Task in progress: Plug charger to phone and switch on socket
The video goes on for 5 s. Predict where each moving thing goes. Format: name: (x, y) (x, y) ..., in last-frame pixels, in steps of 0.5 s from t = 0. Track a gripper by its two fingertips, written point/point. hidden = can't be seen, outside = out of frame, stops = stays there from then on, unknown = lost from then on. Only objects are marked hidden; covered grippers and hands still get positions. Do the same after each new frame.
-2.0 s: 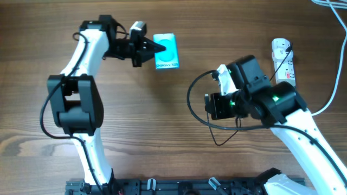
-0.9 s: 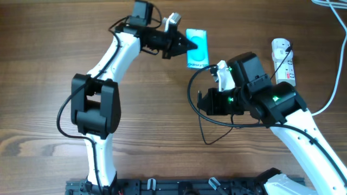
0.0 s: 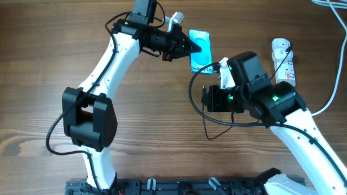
robot's right gripper: (203, 100)/(204, 100) (201, 96)/(201, 96) (203, 94)/(203, 94) stops

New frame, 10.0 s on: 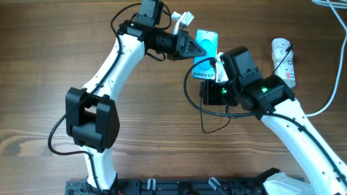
blue-screen smartphone: (205, 54) (205, 54) (205, 54) (206, 53) (207, 55) (198, 62) (184, 68) (180, 72) (179, 76) (178, 79) (179, 81)
robot's left gripper: (205, 53)/(205, 53) (205, 54)/(205, 53) (205, 53)/(205, 53) (206, 54)/(206, 54) (207, 56)/(207, 56) (197, 64)/(197, 64) (183, 67)/(183, 67) (178, 72)/(178, 72) (178, 75)/(178, 75) (178, 78)/(179, 78) (175, 79)/(180, 78)
robot's right gripper: (202, 93)/(202, 93) (201, 93)/(202, 93) (203, 92)/(203, 92) (202, 90)/(202, 90) (206, 78)/(210, 78) (203, 88)/(230, 91) (204, 93)/(230, 97) stops

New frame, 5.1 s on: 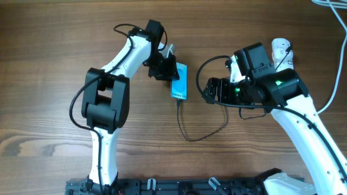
robot's left gripper: (173, 80)/(179, 79) (162, 84)/(174, 81) (121, 51)/(149, 42) (118, 51)/(146, 42) stops
robot's right gripper: (204, 95)/(230, 99) (205, 97)/(231, 102) (206, 86)/(232, 90) (308, 47)/(334, 68) (313, 61)/(337, 78) (299, 60)/(320, 74) (297, 60)/(317, 74) (292, 62)/(310, 76) (289, 64)/(307, 79) (313, 65)/(333, 85) (285, 63)/(313, 77)

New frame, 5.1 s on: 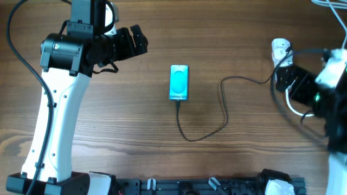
robot's right gripper: (277, 72)/(306, 85) (269, 104)/(297, 115) (270, 105)/(298, 116) (259, 104)/(290, 104) (243, 108)/(274, 98) (247, 100)/(278, 96) stops

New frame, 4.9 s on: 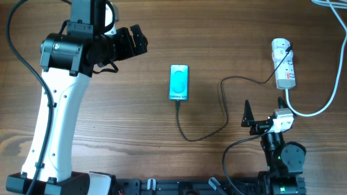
robot's left gripper: (117, 51)/(146, 42) (117, 51)/(146, 42) (117, 51)/(146, 42) (117, 51)/(146, 42) (117, 51)/(146, 42) (117, 51)/(146, 42) (117, 51)/(146, 42) (117, 51)/(146, 42) (117, 51)/(146, 42) (110, 51)/(140, 42) (85, 85)/(115, 74)

